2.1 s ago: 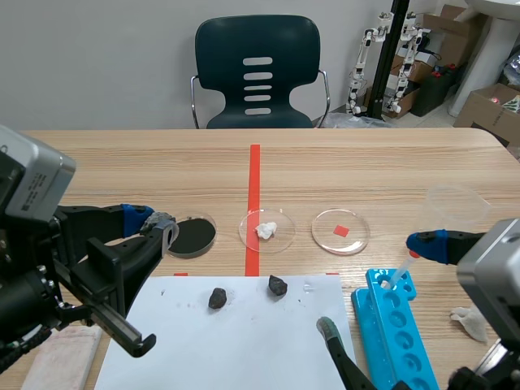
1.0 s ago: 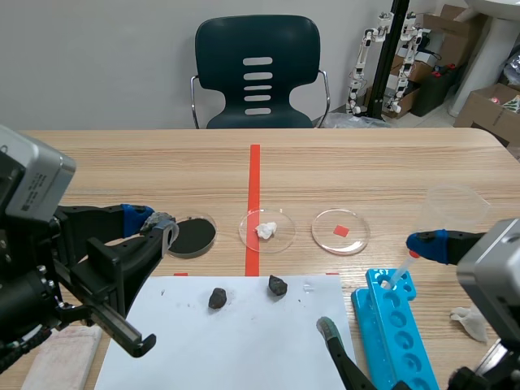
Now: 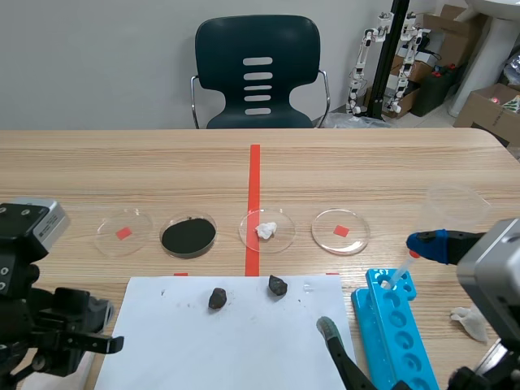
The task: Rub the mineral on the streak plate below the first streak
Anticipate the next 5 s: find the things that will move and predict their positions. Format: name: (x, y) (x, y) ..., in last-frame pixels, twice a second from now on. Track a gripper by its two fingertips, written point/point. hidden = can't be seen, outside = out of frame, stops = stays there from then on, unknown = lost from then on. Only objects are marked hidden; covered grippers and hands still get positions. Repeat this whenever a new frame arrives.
robot's left gripper: (90, 309)/(103, 310) outside/(26, 388) (44, 380)/(60, 376) outside outside outside outside outside outside outside outside

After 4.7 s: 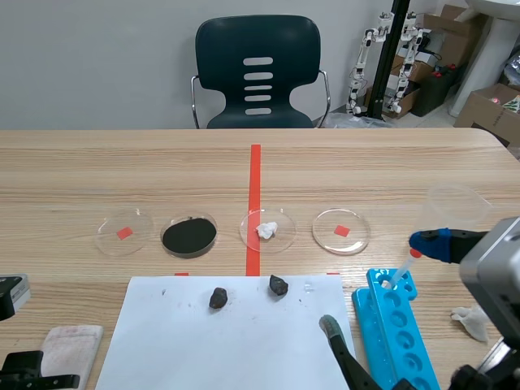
grey mineral: hidden hidden hidden hidden hidden hidden (146, 237) (142, 254) (141, 261) stops
robot's left gripper: outside outside outside outside (22, 362)/(39, 360) (93, 261)/(106, 264) (144, 244)/(156, 251) (138, 254)/(151, 260) stops

